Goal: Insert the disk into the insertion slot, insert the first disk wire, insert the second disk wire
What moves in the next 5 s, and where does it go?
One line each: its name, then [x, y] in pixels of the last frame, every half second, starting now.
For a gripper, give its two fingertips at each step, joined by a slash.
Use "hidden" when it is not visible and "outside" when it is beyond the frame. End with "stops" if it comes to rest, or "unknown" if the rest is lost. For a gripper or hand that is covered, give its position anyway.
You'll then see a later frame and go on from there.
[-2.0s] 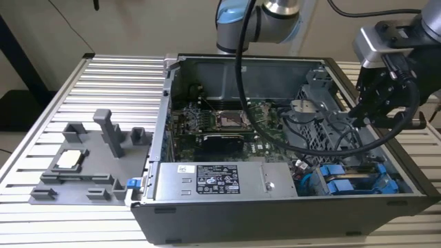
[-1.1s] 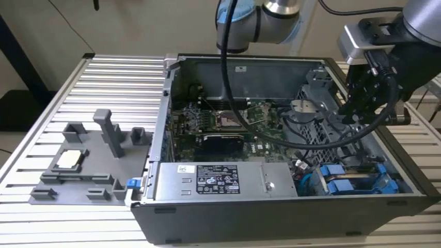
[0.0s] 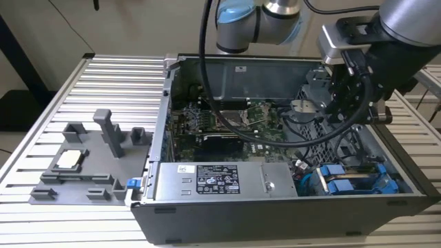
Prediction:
gripper: [332, 111]/[335, 120] [328, 112]/[331, 120] [324, 113]/[328, 121] [319, 113]/[323, 122] [318, 114]/[322, 122] stops

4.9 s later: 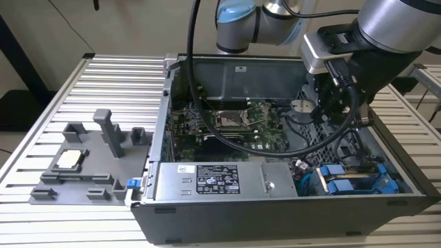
gripper: [318, 117]/[320, 120] [318, 117]/[319, 119] [319, 118]/[319, 118] [319, 118]/[319, 118] [319, 118]/[319, 118] [318, 117]/[320, 122] [318, 120]/[322, 127] [319, 120]/[322, 127] [321, 120]/[324, 126] [323, 121]/[324, 123] [324, 124]/[326, 127]

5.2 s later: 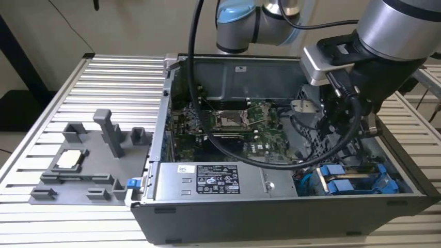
black disk cable: [307, 127] [309, 130] [312, 132] [314, 133] [317, 133] [319, 134] [321, 135] [322, 135] stops
gripper: [326, 127]/[327, 130] [329, 135]/[330, 137] [333, 141]/[334, 144] [337, 147]/[339, 150] [340, 148]/[342, 151] [344, 150]/[346, 153] [346, 153]/[348, 156] [349, 156]/[351, 159] [352, 159]/[354, 162] [353, 162]/[355, 164] [356, 163]/[358, 165]

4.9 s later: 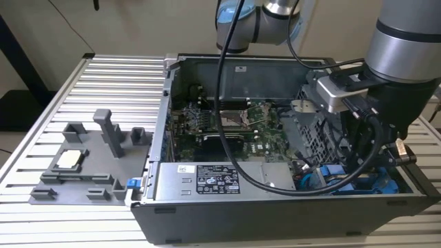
black disk cable: [329, 136] [317, 130] [309, 125] stops
gripper: [355, 163]/[357, 166] [357, 162]/[359, 165] [361, 156]/[364, 159] [361, 154]/[363, 156] [361, 151]/[363, 153] [363, 146]/[365, 149] [357, 140]/[359, 143] [348, 132]/[350, 134] [343, 124]/[344, 127] [339, 122]/[341, 125] [336, 117]/[342, 127]

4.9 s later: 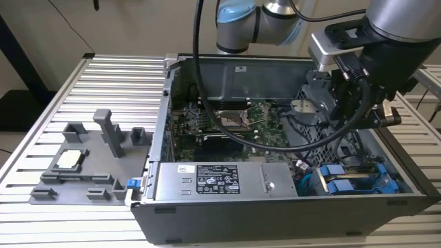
black disk cable: [309, 125] [309, 125] [309, 125] [309, 125] [308, 125] [307, 124] [307, 123] [310, 126] [315, 129] [320, 132] [322, 134]
gripper: [337, 118]/[342, 126] [332, 117]/[338, 126] [328, 116]/[334, 125] [325, 115]/[330, 125] [323, 116]/[328, 126] [324, 119]/[326, 124] [324, 120]/[326, 123] [328, 124]/[329, 127] [335, 132]/[336, 135] [341, 139]/[343, 142] [348, 147]/[350, 150]

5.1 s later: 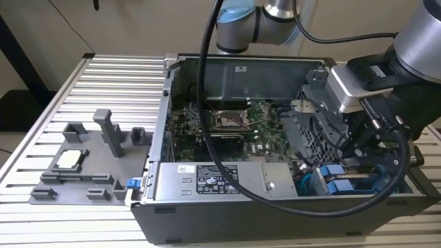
black disk cable: [322, 134] [324, 134] [326, 134] [331, 135] [334, 135] stops
gripper: [350, 148]/[352, 152] [355, 154]/[357, 158] [356, 154]/[358, 158] [362, 157]/[364, 161] [370, 159]/[372, 162] [369, 159]/[371, 163] [366, 159]/[368, 163] [365, 160]/[367, 163] [365, 160]/[367, 164] [365, 162]/[366, 165] [361, 159]/[363, 162]

